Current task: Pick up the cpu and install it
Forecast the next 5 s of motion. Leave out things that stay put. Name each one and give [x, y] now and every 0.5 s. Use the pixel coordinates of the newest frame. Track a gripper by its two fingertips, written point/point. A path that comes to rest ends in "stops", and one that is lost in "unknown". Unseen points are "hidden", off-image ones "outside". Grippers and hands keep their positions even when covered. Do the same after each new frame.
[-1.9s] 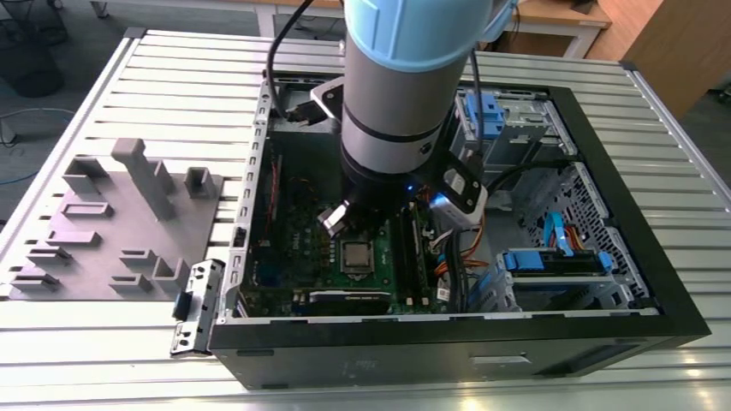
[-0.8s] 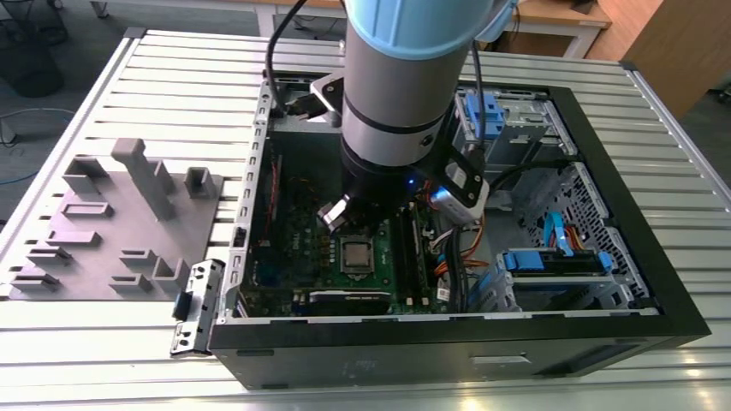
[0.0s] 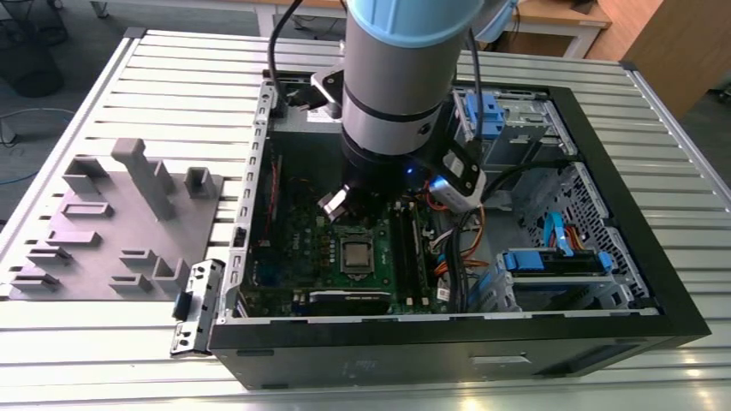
gripper: [372, 227]/[372, 227] [372, 223]/[371, 224] [372, 221]/[371, 221] [374, 217]/[374, 218] [379, 216]/[378, 216] [386, 215]/[385, 216] [387, 218]/[386, 218] [387, 221]/[386, 222] [386, 225]/[386, 225] [386, 229]/[386, 229] [386, 232]/[385, 232]

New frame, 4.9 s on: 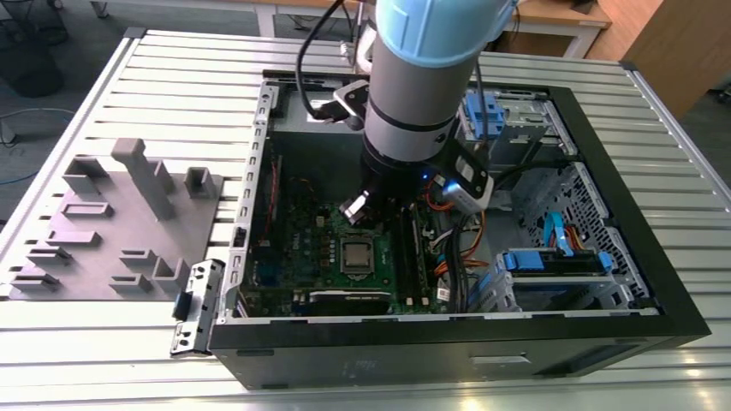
gripper: [386, 231]/[385, 231] [385, 234]/[385, 234] [384, 234]/[384, 235] [383, 233]/[382, 234] [382, 236]/[382, 236] [382, 238]/[381, 238] [380, 241]/[379, 241] stops

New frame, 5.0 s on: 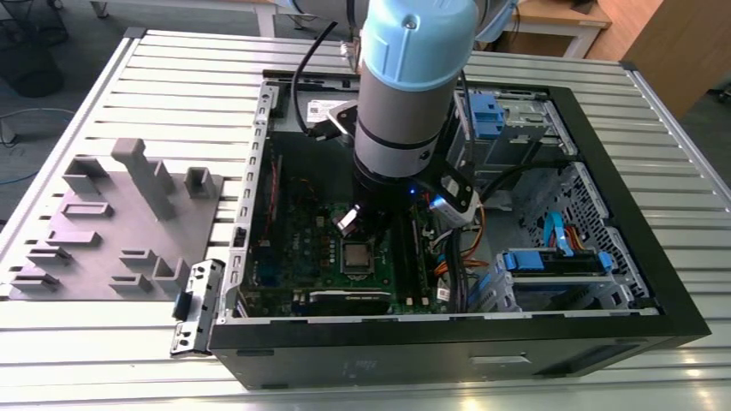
gripper: [379, 244]/[379, 245] [379, 246]/[379, 246] [379, 251]/[379, 251] [380, 253]/[379, 253] [381, 255]/[380, 255] stops

